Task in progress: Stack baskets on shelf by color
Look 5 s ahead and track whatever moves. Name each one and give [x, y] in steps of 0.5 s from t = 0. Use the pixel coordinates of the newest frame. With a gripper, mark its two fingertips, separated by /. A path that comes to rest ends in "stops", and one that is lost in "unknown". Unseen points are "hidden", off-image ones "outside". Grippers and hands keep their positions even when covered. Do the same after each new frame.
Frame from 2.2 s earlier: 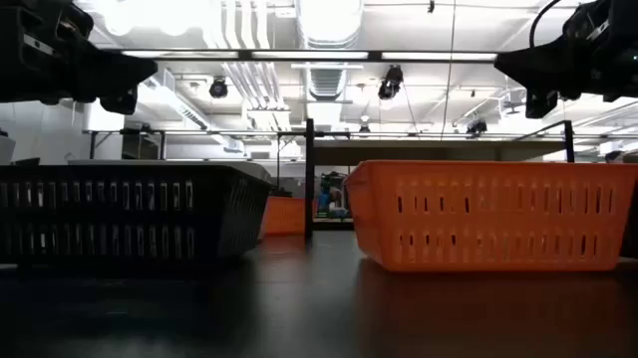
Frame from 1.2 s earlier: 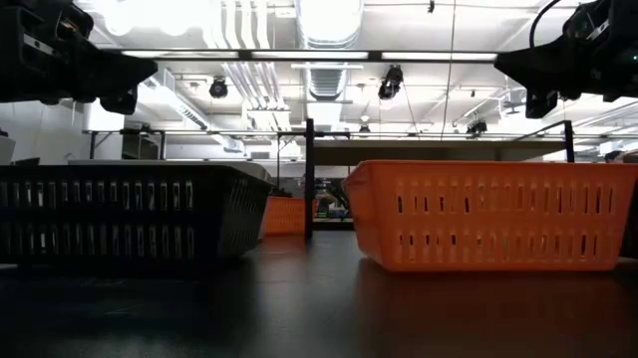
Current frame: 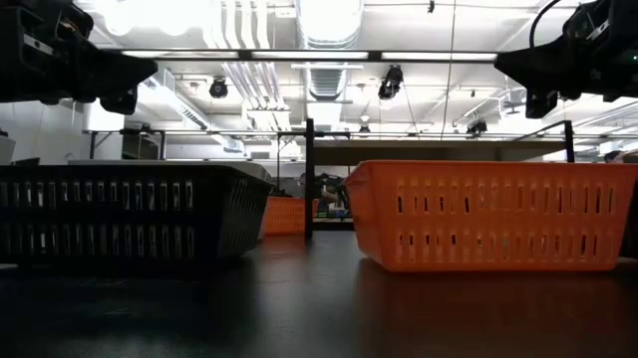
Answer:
left gripper: [157, 66]/[155, 71] [157, 66]/[155, 71] [157, 66]/[155, 71] [150, 34]/[148, 39] [143, 2]/[142, 8] outside outside outside outside outside outside
right gripper: [495, 60]/[495, 65] [495, 60]/[495, 65] [495, 60]/[495, 65] [495, 59]/[495, 64] [494, 59]/[494, 64] [485, 35]/[486, 38] [477, 0]/[477, 0] outside [426, 36]/[425, 38] [426, 93]/[421, 88] [442, 160]/[432, 154]

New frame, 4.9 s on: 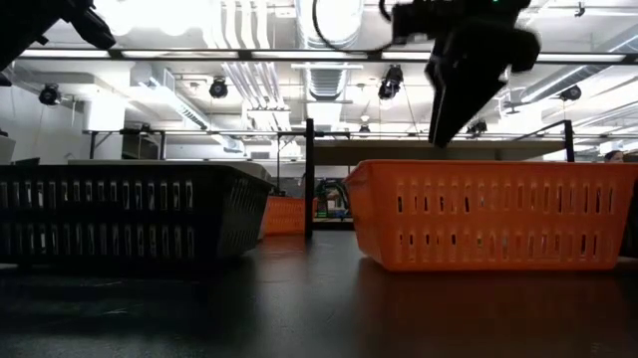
small black slotted basket: hidden hidden hidden [401, 94] [352, 17] [384, 92] [377, 114] [365, 122] stops
right gripper: [440, 147]/[431, 141] [451, 211]/[439, 204] [439, 173]/[434, 169] [420, 85]/[417, 81] outside [392, 84]/[390, 80] [384, 105]/[382, 101] [371, 112]/[370, 105] [373, 72]/[371, 68] [414, 108]/[412, 105] [418, 114]/[416, 111]

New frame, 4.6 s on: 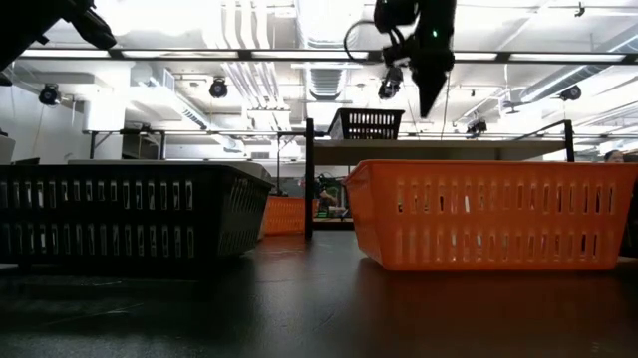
small orange slotted basket: hidden hidden hidden hidden hidden hidden hidden [511, 151] [484, 77] [474, 79] [464, 81]
right gripper: [424, 117]/[422, 114] [417, 113]/[414, 110] [426, 113]/[423, 110] [499, 125]/[493, 122] [534, 161]/[522, 158] [541, 206]/[524, 202] [538, 201]/[530, 198] [521, 122]/[515, 119] [491, 39]/[487, 35] [479, 54]/[475, 50] [467, 69]/[464, 65]

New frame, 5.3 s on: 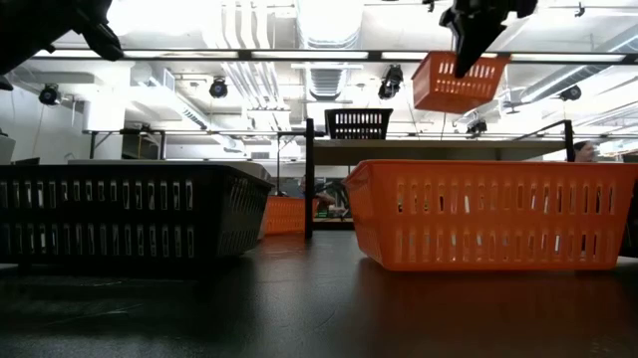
small orange slotted basket: [458, 83] [438, 106] [428, 119] [426, 124] stops
right gripper: [460, 78]/[457, 74] [438, 102]/[436, 98] [428, 119]/[426, 114] [427, 122]/[425, 117] [426, 96]/[424, 90] [431, 55]/[427, 50] [437, 19]/[430, 15] [431, 46]/[424, 42] [427, 71]/[419, 66] [378, 61]/[372, 55] [316, 93]/[310, 86]

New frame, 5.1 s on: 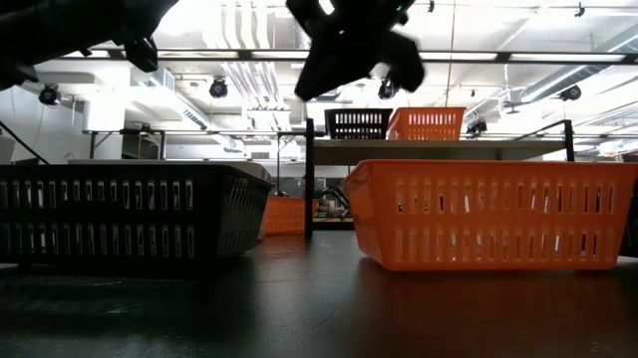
grey plastic bin with handles: [172, 206] [172, 206] [172, 206] [172, 206] [172, 206] [172, 204] [201, 134] [274, 61] [354, 25] [411, 39] [454, 64]
right gripper: [304, 100]/[297, 93] [282, 144]/[270, 130] [270, 165]/[256, 151] [264, 174]/[252, 164] [268, 183]/[250, 170] [263, 182]/[252, 174] [267, 127]/[261, 122] [304, 50]/[299, 45] outside outside outside

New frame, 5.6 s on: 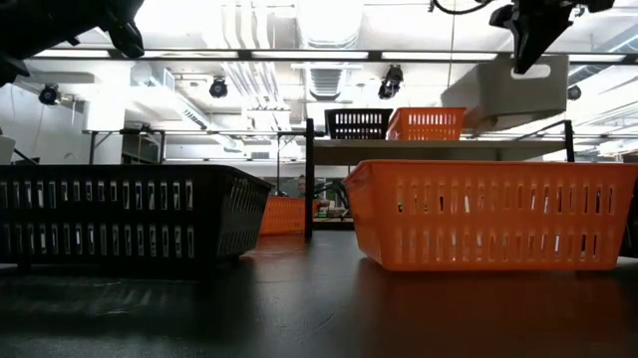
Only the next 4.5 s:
grey plastic bin with handles: [506, 94] [502, 102] [506, 106] [506, 113] stops
right gripper: [520, 75]/[517, 71] [512, 83]/[509, 79] [510, 80]/[505, 76] [509, 70]/[502, 67] [513, 76]/[508, 73] [517, 83]/[513, 80] [485, 71]/[482, 67] [430, 49]/[427, 43] [422, 61]/[419, 54] [418, 73]/[415, 67]

